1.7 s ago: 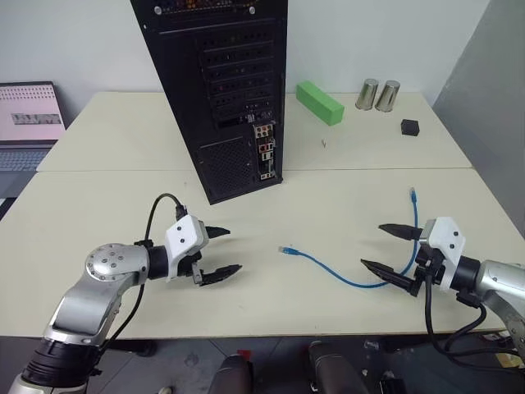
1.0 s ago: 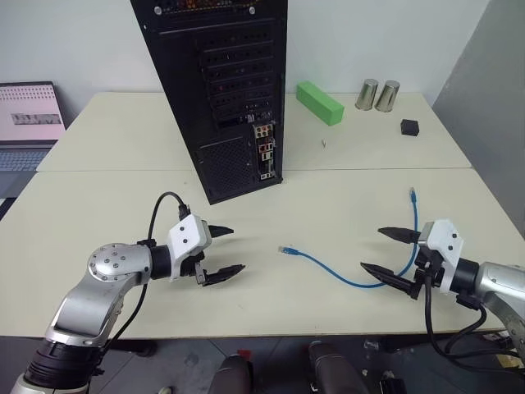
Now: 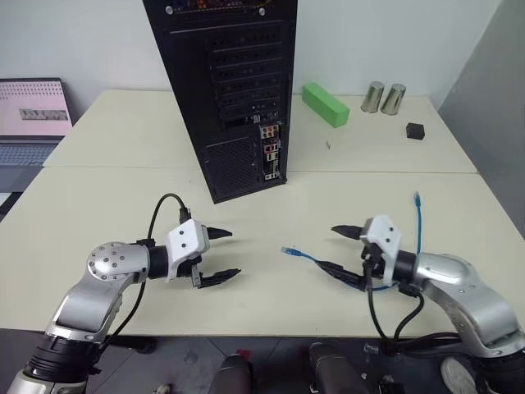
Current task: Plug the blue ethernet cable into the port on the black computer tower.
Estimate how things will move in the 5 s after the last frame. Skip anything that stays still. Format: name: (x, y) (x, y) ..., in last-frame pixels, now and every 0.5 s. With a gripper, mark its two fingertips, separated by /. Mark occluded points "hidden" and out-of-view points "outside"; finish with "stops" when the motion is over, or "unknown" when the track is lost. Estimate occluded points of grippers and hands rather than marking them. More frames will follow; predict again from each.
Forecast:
blue ethernet cable: (372, 265) (374, 266) (373, 265) (364, 259) (364, 259) (362, 258) (362, 258) (364, 256) stops
left gripper: (233, 235)/(241, 270) (243, 237)/(249, 273) (256, 237)/(259, 274) (272, 235)/(274, 269) (274, 242)/(275, 264) (273, 249)/(273, 255) (275, 247)/(275, 254) (281, 240)/(278, 248) (285, 229)/(280, 240) stops
right gripper: (331, 228)/(315, 261) (317, 243)/(310, 259) (304, 254)/(304, 257) (294, 251)/(294, 255) (294, 251)/(294, 256) (293, 249)/(292, 254) (300, 240)/(295, 255) (305, 228)/(294, 253) (296, 228)/(284, 246) (292, 231)/(285, 241) (290, 232)/(287, 238)

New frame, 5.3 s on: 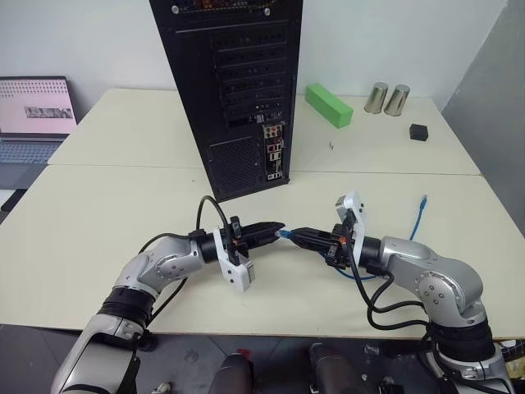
blue ethernet cable: (363, 253) (363, 252) (356, 231) (343, 219) (336, 213) (335, 212) (335, 212) (334, 212) (332, 210) (330, 209) (328, 208)
left gripper: (285, 225)/(281, 236) (282, 210)/(282, 236) (237, 202)/(254, 227) (217, 193)/(248, 206) (209, 189)/(246, 197) stops
right gripper: (290, 231)/(287, 237) (290, 230)/(287, 236) (290, 186)/(287, 191) (283, 163)/(280, 167) (277, 155)/(274, 158) (276, 154)/(273, 157) (275, 154)/(272, 158) (274, 155)/(271, 158) (270, 153)/(267, 156) (268, 152)/(264, 155) (265, 151)/(261, 154)

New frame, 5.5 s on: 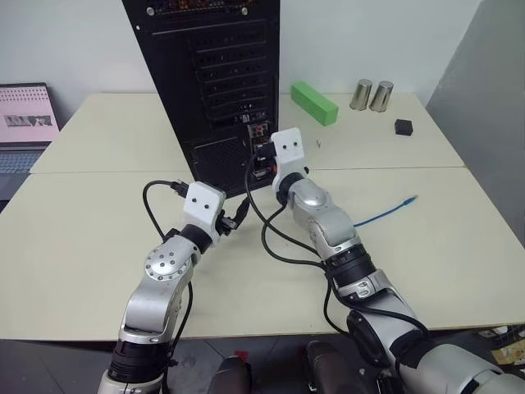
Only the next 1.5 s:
blue ethernet cable: (326, 207) (328, 208) (332, 209) (336, 211)
left gripper: (212, 186)/(249, 196) (211, 185)/(248, 195) (208, 183)/(246, 193) (203, 181)/(241, 192)
right gripper: (262, 150)/(258, 154) (267, 152)/(256, 157) (275, 155)/(253, 160) (289, 161)/(259, 172)

